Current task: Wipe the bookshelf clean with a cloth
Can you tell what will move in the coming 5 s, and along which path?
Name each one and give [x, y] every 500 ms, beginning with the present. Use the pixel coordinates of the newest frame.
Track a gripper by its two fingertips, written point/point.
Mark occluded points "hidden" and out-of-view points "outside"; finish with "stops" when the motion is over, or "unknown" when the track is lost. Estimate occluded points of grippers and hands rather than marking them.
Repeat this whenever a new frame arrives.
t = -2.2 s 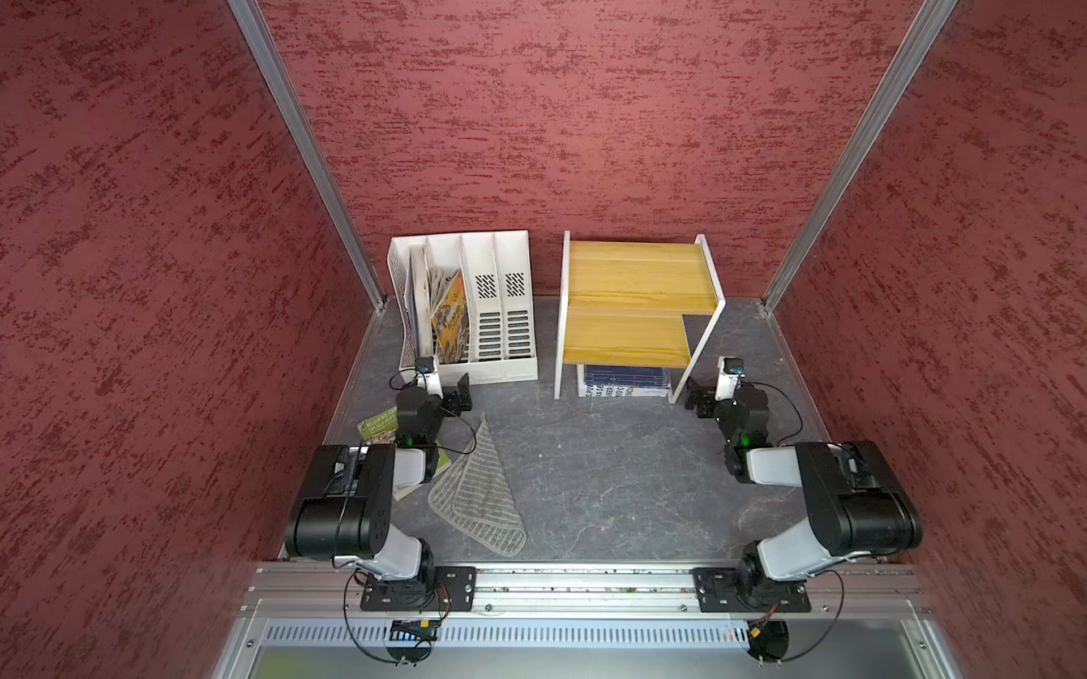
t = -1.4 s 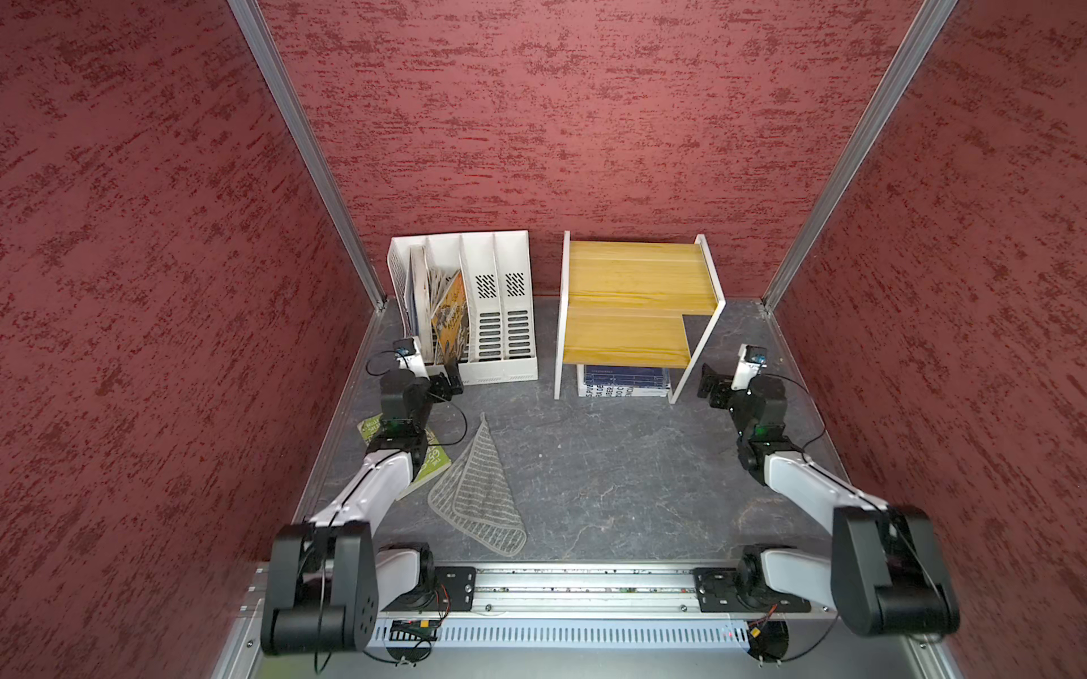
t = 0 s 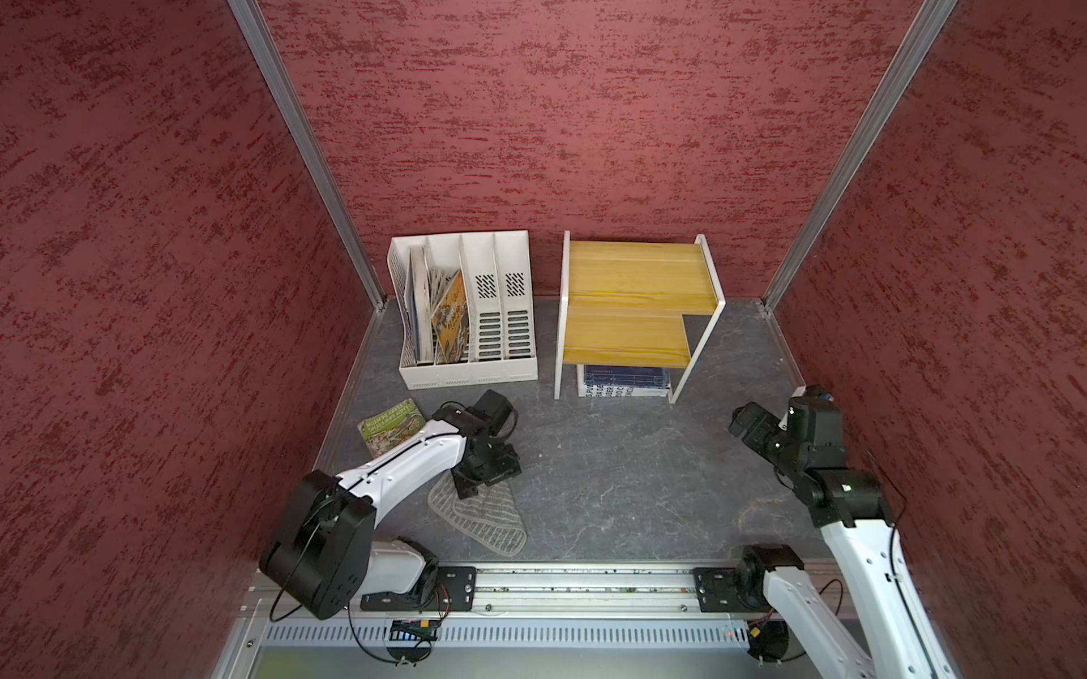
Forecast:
grey striped cloth: [479, 496] [479, 496] [498, 468] [523, 376] [555, 351] [585, 350] [606, 355] [613, 356] [619, 356] [622, 353] [625, 348]
robot's left gripper: [478, 492]/[514, 476] [479, 489]/[504, 481] [495, 468]/[496, 467] [510, 373]/[512, 373] [553, 329]/[554, 330] [569, 349]/[571, 350] [591, 345]/[592, 346] [609, 341]/[609, 343] [613, 338]/[614, 340] [614, 333]/[615, 336] [615, 322]/[616, 324]
robot's right gripper: [735, 412]/[774, 439] [738, 416]/[777, 444] [741, 415]/[780, 441] [721, 364]/[748, 377] [709, 301]/[717, 310] [689, 281]/[699, 280] [627, 310]/[647, 297] [615, 330]/[630, 317] [615, 347]/[624, 323] [609, 350]/[609, 329] [606, 336]/[606, 332]

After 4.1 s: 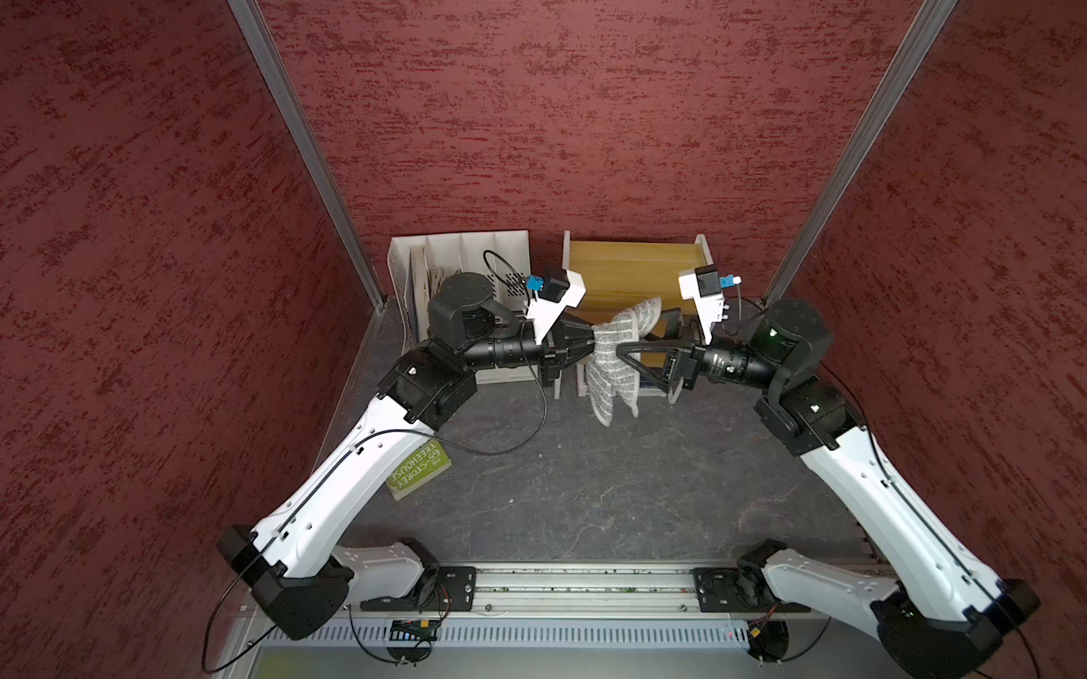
grey striped cloth: [620, 356] [623, 352] [626, 347] [635, 338] [630, 301] [638, 297] [661, 333] [690, 356] [734, 383] [739, 389] [724, 382]
robot's left gripper: [613, 335]/[613, 337] [614, 332]/[615, 334] [612, 318]/[614, 322] [571, 291]/[588, 322] [525, 280]/[551, 285] [532, 298]/[557, 295] [553, 320]/[576, 321] [569, 324]/[586, 326] [543, 314]/[567, 315] [556, 269]/[591, 279] [601, 276]/[639, 291]
robot's right gripper: [616, 352]/[623, 325] [609, 348]/[608, 329] [607, 335]/[607, 333] [628, 324]/[629, 322] [637, 281]/[639, 280] [631, 276]/[634, 275] [658, 316]/[661, 315] [681, 336]/[684, 335] [747, 363]/[750, 364] [746, 370]/[748, 371] [737, 364]/[739, 365]

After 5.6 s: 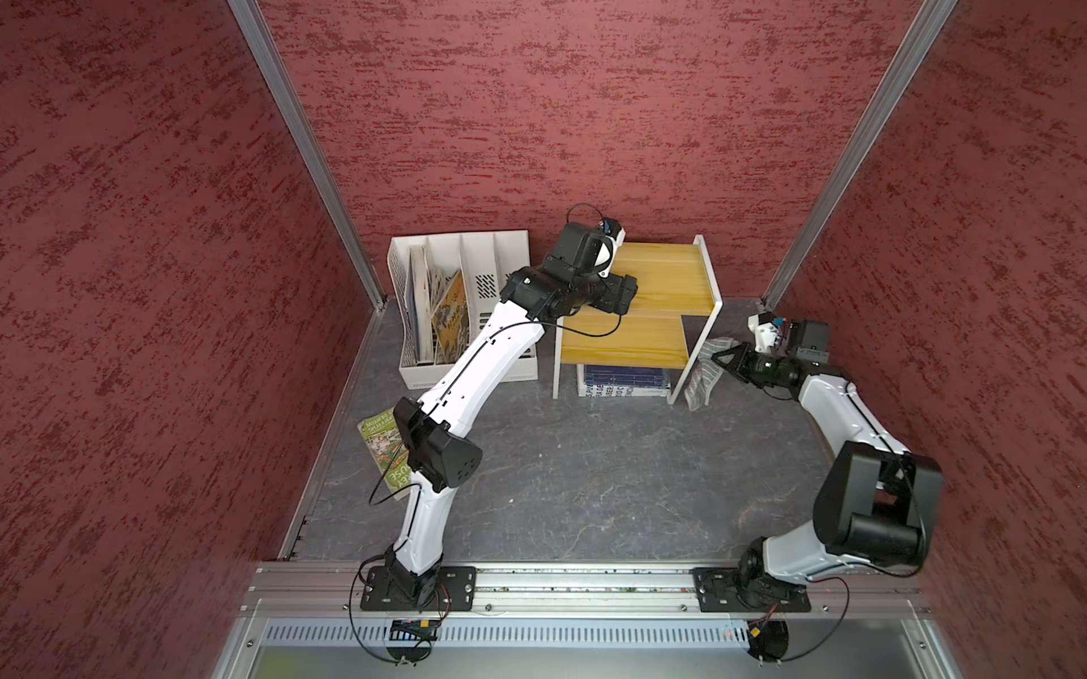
grey striped cloth: [708, 370] [700, 360] [689, 336] [688, 323] [687, 333] [689, 343] [687, 342] [686, 334] [705, 304] [698, 306] [686, 311]
robot's right gripper: [712, 356]/[714, 357] [700, 345]/[701, 346] [687, 320]/[688, 321] [685, 302]/[686, 303] [683, 320]/[684, 321] [687, 330]/[688, 331] [687, 346]/[689, 346] [686, 317]/[687, 318] [709, 281]/[710, 282] [692, 283]/[692, 284] [680, 299]/[682, 300]

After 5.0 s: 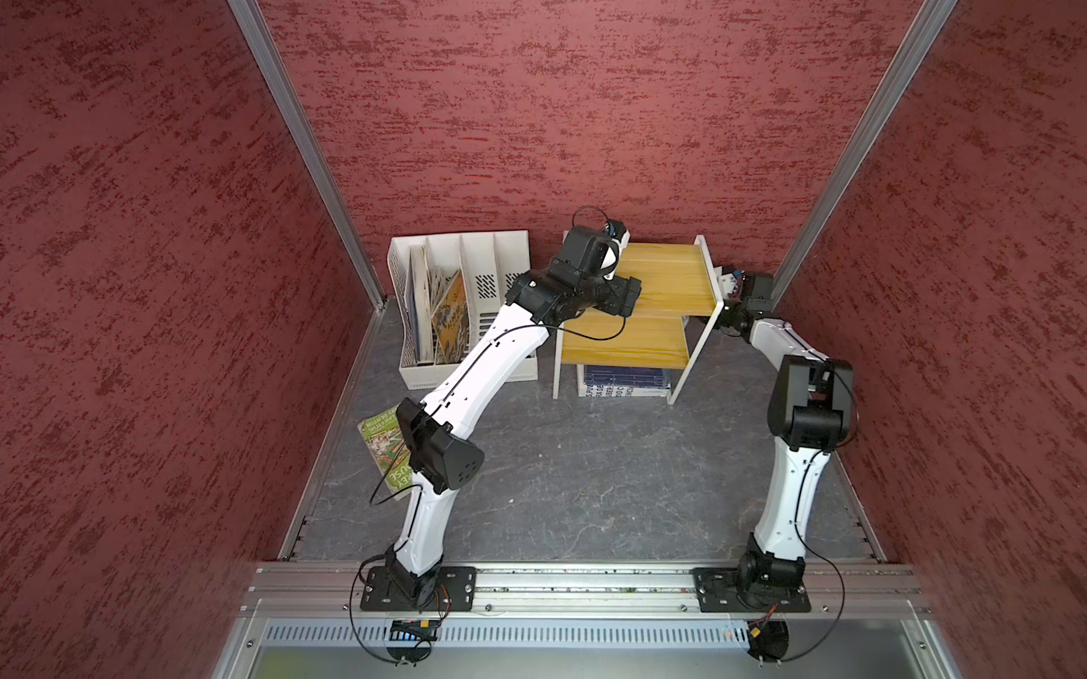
grey striped cloth: [686, 311] [674, 336] [674, 336] [674, 339] [679, 353] [687, 374] [692, 396] [692, 415] [686, 424] [684, 404] [689, 391]
robot's right gripper: [680, 299]/[682, 300] [673, 325]/[674, 326] [673, 319]/[674, 320] [677, 308]/[679, 309] [675, 340]/[676, 341] [675, 360]/[677, 361] [678, 379]/[680, 379] [682, 393]/[684, 394] [680, 401]/[682, 402] [685, 374]/[686, 375] [692, 359]/[694, 361]

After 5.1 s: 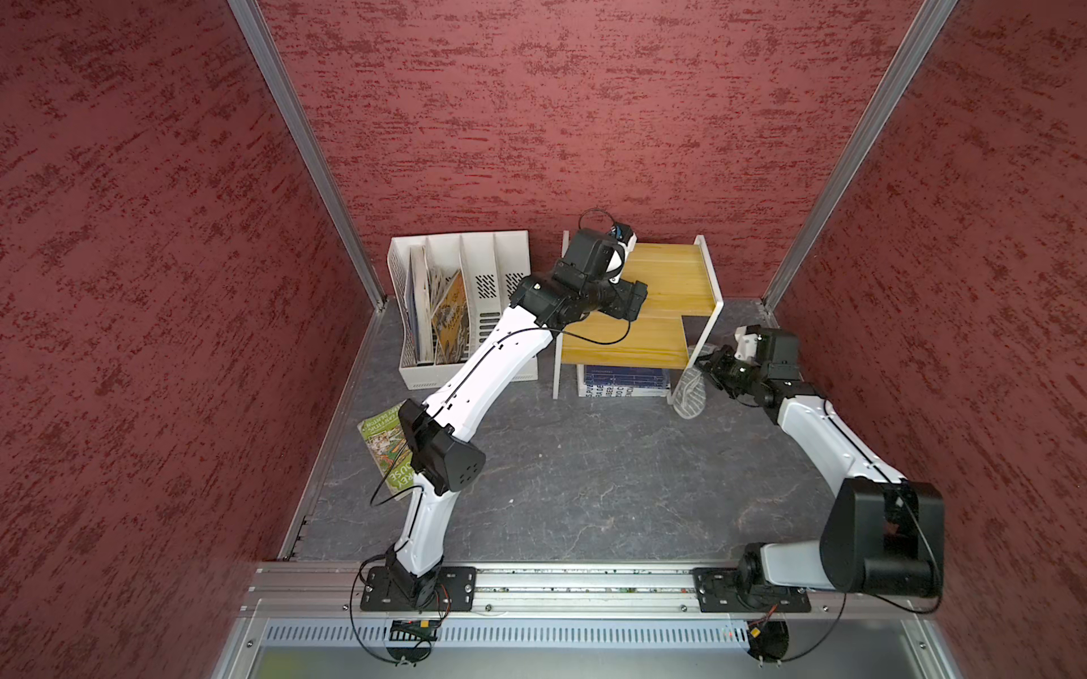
grey striped cloth: [690, 389] [680, 409] [695, 401] [699, 411] [685, 407] [669, 390] [642, 381] [592, 377] [577, 386] [566, 396] [557, 392]
robot's left gripper: [607, 281]/[646, 296] [608, 282]/[647, 297] [613, 288]/[653, 304] [553, 256]/[596, 262] [552, 280]/[585, 275] [561, 285]/[589, 279] [563, 285]/[588, 280] [563, 286]/[588, 281] [562, 286]/[589, 281] [532, 286]/[564, 279] [468, 311]/[500, 297]
robot's right gripper: [692, 360]/[693, 361] [683, 388]/[685, 390] [699, 380]/[701, 381] [714, 397]/[716, 398] [669, 397]/[671, 397] [670, 374]/[672, 374] [641, 368]/[643, 368] [585, 364]/[587, 364] [572, 366]/[574, 366] [563, 387]/[565, 386] [549, 370]/[551, 368]

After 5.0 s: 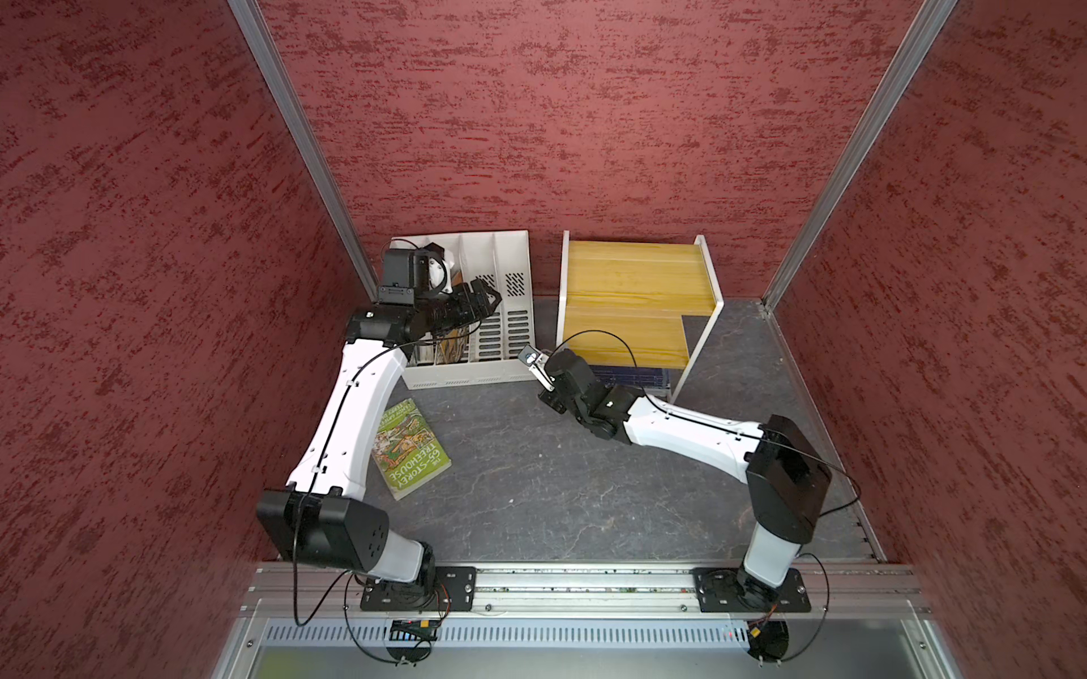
grey striped cloth: [557, 392] [555, 406] [552, 414] [555, 401] [554, 411] [583, 423] [613, 435] [642, 446] [644, 447] [642, 447] [630, 441]
white file organizer with books: [465, 309] [465, 309] [465, 309] [465, 309] [465, 309] [465, 309] [465, 309] [465, 309] [463, 309] [455, 308] [433, 306]
robot's left gripper: [468, 311]/[500, 297] [458, 314]/[490, 299] [458, 314]/[489, 299] [457, 332]/[487, 317] [457, 332]/[487, 317] [460, 334]/[491, 321] [486, 338]/[517, 330] [526, 331]/[547, 328] [540, 347]/[555, 343] [529, 356]/[545, 353] [494, 364]/[511, 360]
robot's right gripper: [549, 370]/[551, 368] [549, 391]/[550, 389] [547, 406]/[548, 404] [547, 385]/[548, 383] [548, 398]/[549, 397] [544, 406]/[545, 404] [575, 404]/[577, 402] [634, 430]/[637, 428] [638, 429]/[641, 428] [634, 429]/[636, 427] [611, 424]/[614, 422]

